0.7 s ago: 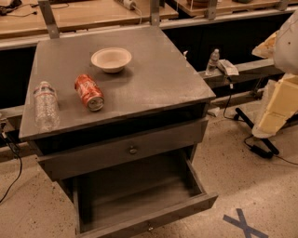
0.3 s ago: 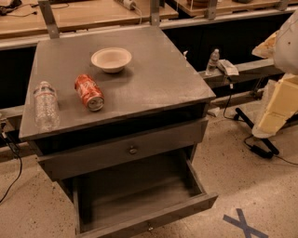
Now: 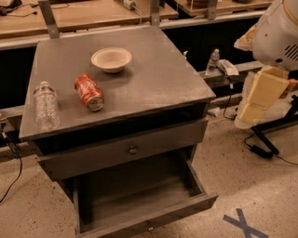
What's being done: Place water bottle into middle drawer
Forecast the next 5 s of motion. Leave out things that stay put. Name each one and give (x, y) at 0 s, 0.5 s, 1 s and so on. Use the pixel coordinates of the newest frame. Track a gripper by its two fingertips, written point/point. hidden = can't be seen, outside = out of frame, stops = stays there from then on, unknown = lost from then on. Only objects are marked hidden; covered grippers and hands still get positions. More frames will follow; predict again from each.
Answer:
clear plastic water bottle: (47, 106) (47, 106) (47, 106) (47, 106) (47, 106) (47, 106) (47, 106) (47, 106) (41, 108) (34, 109) (34, 105)
robot gripper with yellow fingers: (241, 125)/(236, 45) (226, 117)/(214, 43) (182, 107)/(166, 38) (129, 101)/(114, 37) (86, 106)/(81, 50) (62, 115)/(71, 61) (35, 120)/(65, 71) (12, 126)/(59, 80) (19, 132)/(53, 95) (29, 134)/(50, 108) (35, 131)/(51, 111)

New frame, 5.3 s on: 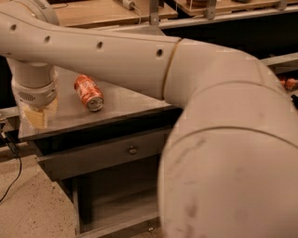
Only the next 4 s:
clear plastic water bottle: (34, 100) (64, 92) (97, 85) (130, 123) (150, 192) (120, 190) (107, 192) (103, 196) (98, 200)
robot gripper with yellow fingers: (41, 127)/(52, 112) (79, 111)/(83, 96) (120, 114)/(121, 103) (150, 119)/(151, 111) (161, 119)/(162, 112) (158, 117)/(159, 110) (156, 121)/(160, 103) (155, 128)/(163, 93) (155, 135)/(165, 83)

